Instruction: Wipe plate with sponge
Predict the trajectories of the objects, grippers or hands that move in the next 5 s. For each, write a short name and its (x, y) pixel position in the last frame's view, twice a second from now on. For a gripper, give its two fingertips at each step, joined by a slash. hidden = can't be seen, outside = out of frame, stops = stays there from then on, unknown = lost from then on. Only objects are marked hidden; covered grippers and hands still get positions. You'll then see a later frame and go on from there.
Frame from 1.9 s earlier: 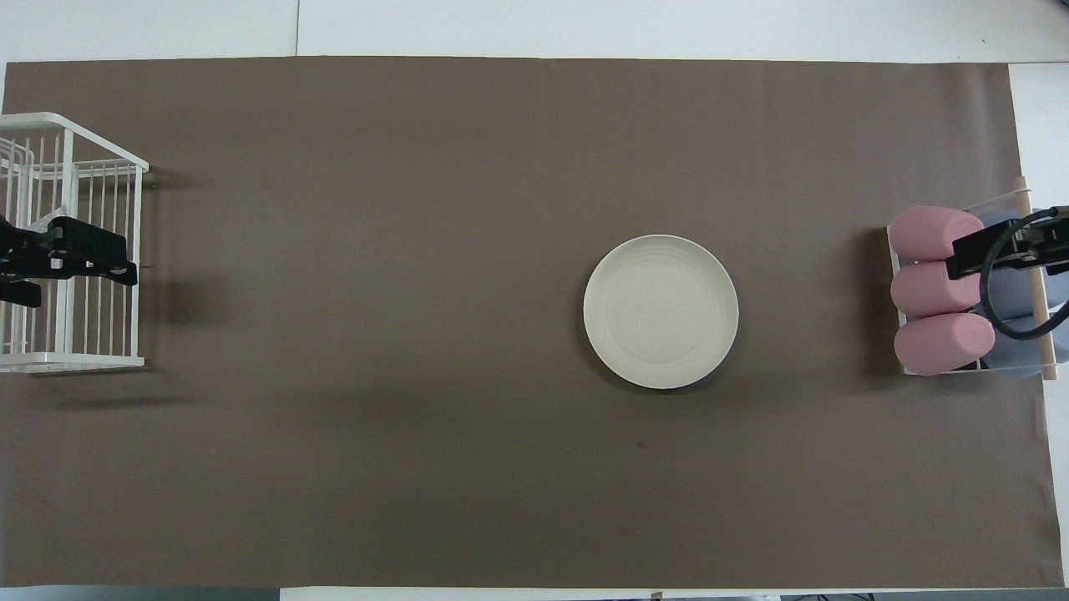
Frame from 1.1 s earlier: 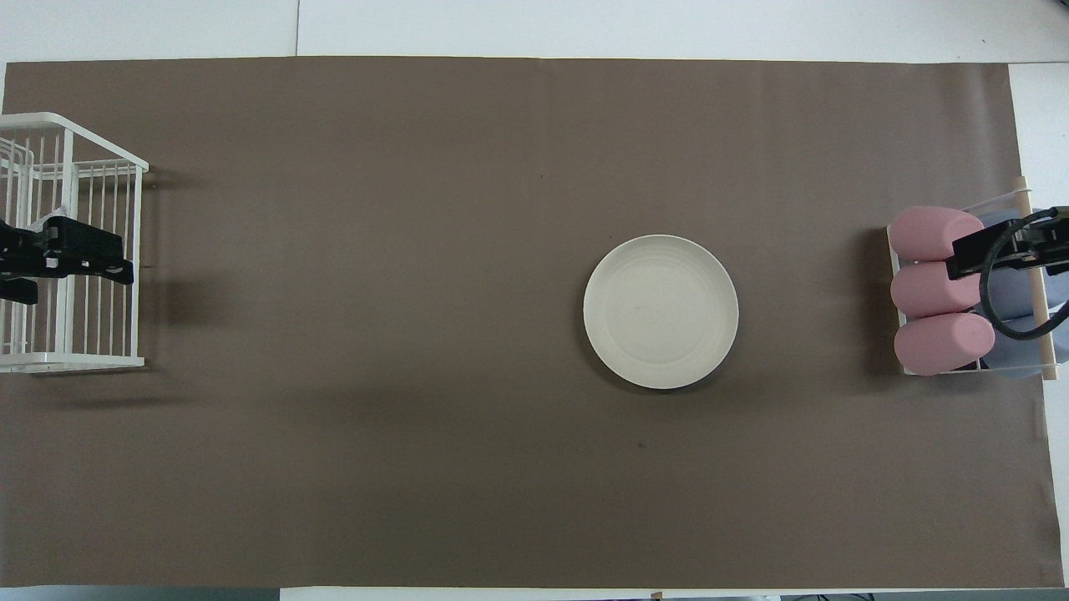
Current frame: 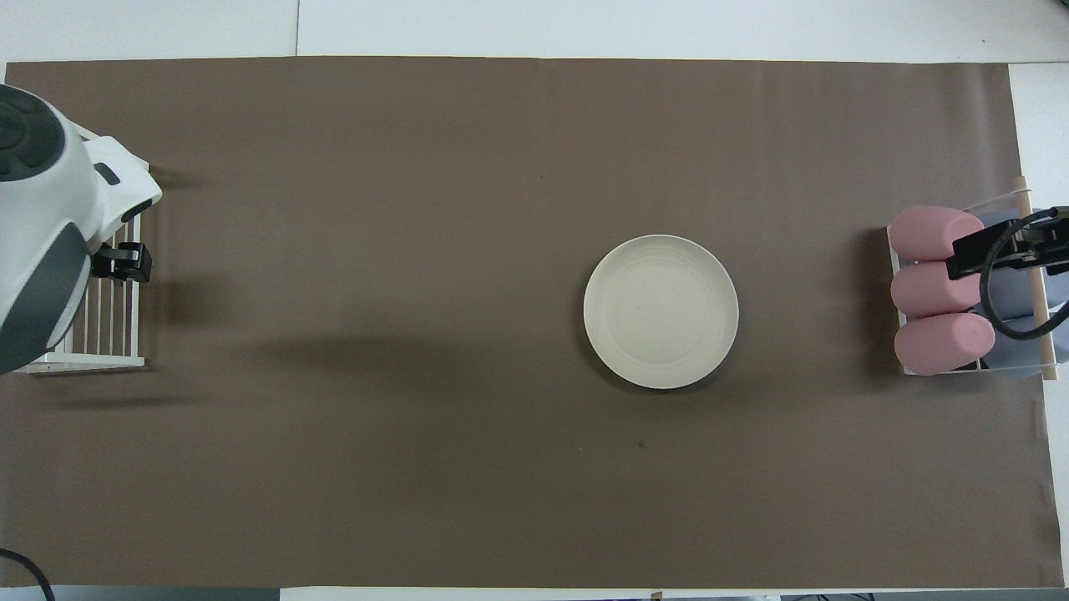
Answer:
silver mesh sponge: hidden hidden hidden hidden hidden (117, 259) (143, 263) (233, 310) (304, 348) (355, 369) (371, 383)
robot's left gripper: (112, 275)/(11, 264) (101, 257)/(11, 235) (90, 254)/(0, 240) (54, 249)/(35, 247) (55, 238)/(51, 238) (103, 232)/(98, 233) (119, 246)/(116, 248) (202, 293)/(201, 296) (278, 345)/(278, 346) (325, 369)/(325, 369) (342, 387)/(343, 387)
robot's right gripper: (1049, 262)/(955, 267) (1049, 262)/(955, 267) (1047, 264)/(954, 269) (1043, 267)/(948, 266) (992, 276)/(896, 257) (946, 293)/(852, 255) (812, 356)/(742, 283) (667, 377)/(633, 283) (505, 415)/(497, 318) (401, 438)/(407, 342) (376, 450)/(382, 359)

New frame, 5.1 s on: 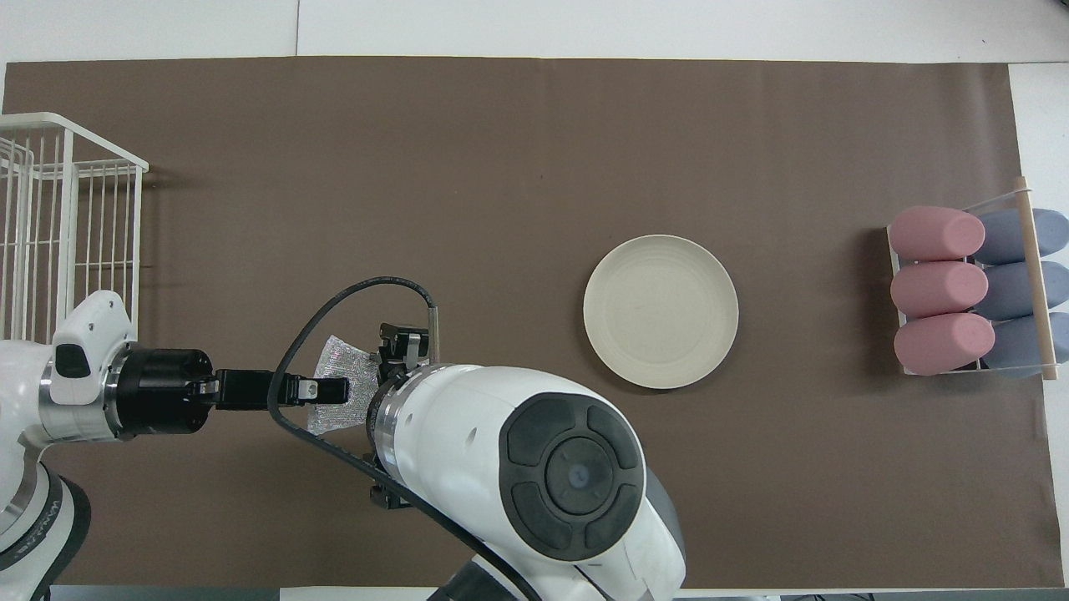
silver mesh sponge: (372, 386) (372, 389) (372, 394) (403, 394) (507, 361) (608, 345) (655, 346) (668, 340) (640, 343) (661, 335) (664, 332)
robot's left gripper: (342, 387)/(342, 388) (342, 392)/(343, 392) (343, 398)/(343, 398) (337, 405)/(341, 405) (289, 393)/(286, 398) (219, 346)/(199, 357) (165, 316)/(116, 327) (115, 315)/(38, 317) (83, 295)/outside (76, 274)/outside (91, 272)/outside
robot's right gripper: (378, 450)/(383, 360) (389, 449)/(389, 364) (390, 410)/(389, 394) (399, 405)/(398, 395) (516, 360)/(514, 352) (641, 335)/(638, 329) (663, 335)/(659, 329) (702, 317)/(698, 312) (638, 336)/(635, 330) (690, 312)/(686, 307) (674, 317)/(670, 313)

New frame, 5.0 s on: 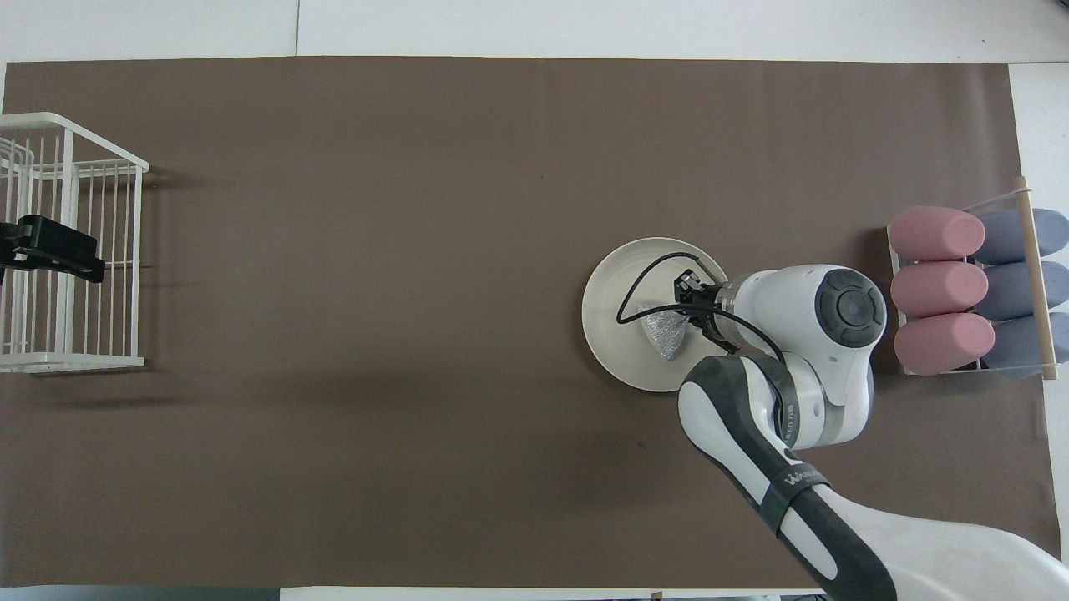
silver mesh sponge: (670, 331) (609, 346) (596, 321) (562, 319) (475, 353) (434, 369) (434, 369) (434, 369) (431, 369) (423, 369) (375, 354)
robot's left gripper: (92, 272)/outside (65, 274)/outside (61, 248)/outside (274, 271)/(205, 286) (374, 297)/(333, 325) (403, 347)/(372, 356) (411, 351)/(394, 359) (400, 356)/(399, 357) (395, 358)/(394, 358) (390, 358)/(389, 358) (348, 329)/(347, 330)
robot's right gripper: (683, 314)/(679, 309) (627, 339)/(624, 334) (609, 319)/(606, 313) (569, 327)/(566, 318) (451, 381)/(451, 372) (450, 373)/(450, 363) (450, 372)/(450, 363) (451, 372)/(451, 362) (449, 371)/(449, 362) (466, 388)/(459, 321) (579, 321)/(526, 257)

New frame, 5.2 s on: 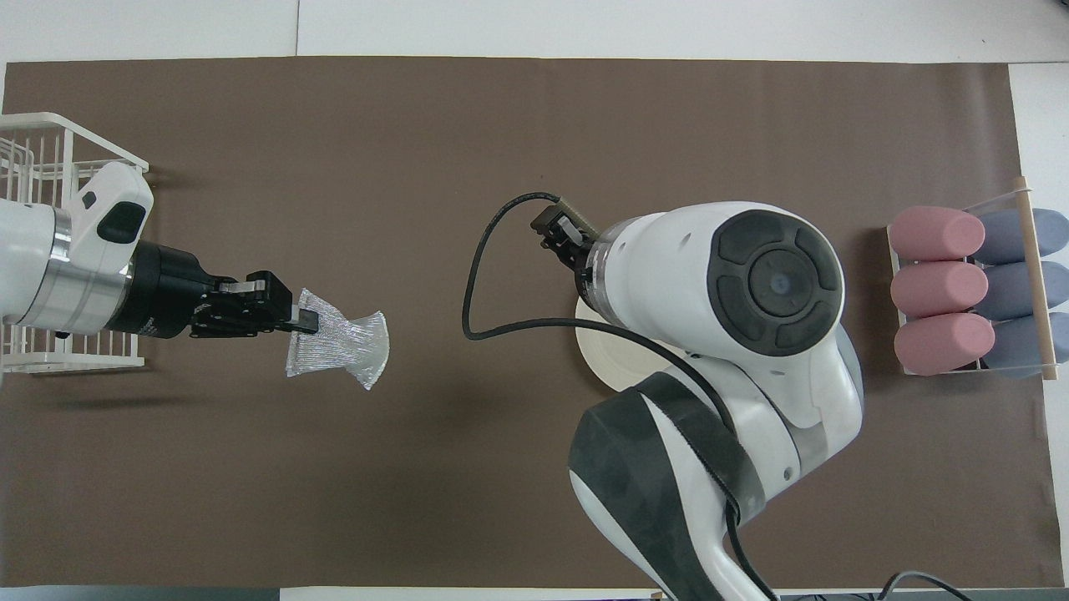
silver mesh sponge: (337, 341) (184, 324) (80, 307) hidden hidden hidden hidden hidden hidden hidden (27, 239)
robot's left gripper: (309, 321)/(307, 322) (179, 307)/(176, 307) outside outside (11, 198)/(7, 198) (24, 223)/(20, 223) (43, 229)/(40, 229) (56, 227)/(41, 226) (96, 229)/(11, 222) (101, 217)/(6, 225) (62, 197)/outside
robot's right gripper: (606, 297)/(552, 240) (668, 246)/(603, 210) (653, 181)/(579, 173) (830, 189)/(752, 213) (923, 236)/(838, 260) (1013, 254)/(923, 272) (1009, 234)/(918, 251) (1029, 223)/(935, 238) (1040, 222)/(944, 236) (1025, 239)/(931, 254) (1022, 244)/(929, 258)

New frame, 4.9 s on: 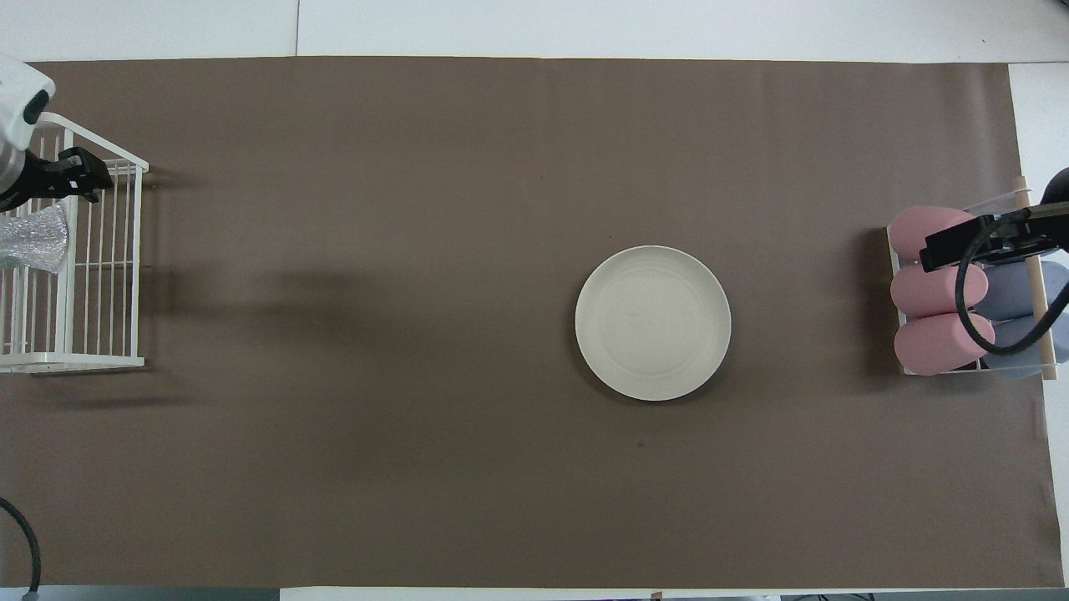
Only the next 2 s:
robot's left gripper: (81, 193)/outside (57, 256)/outside (94, 295)/(6, 307) (106, 290)/(6, 301) (109, 286)/(11, 298)

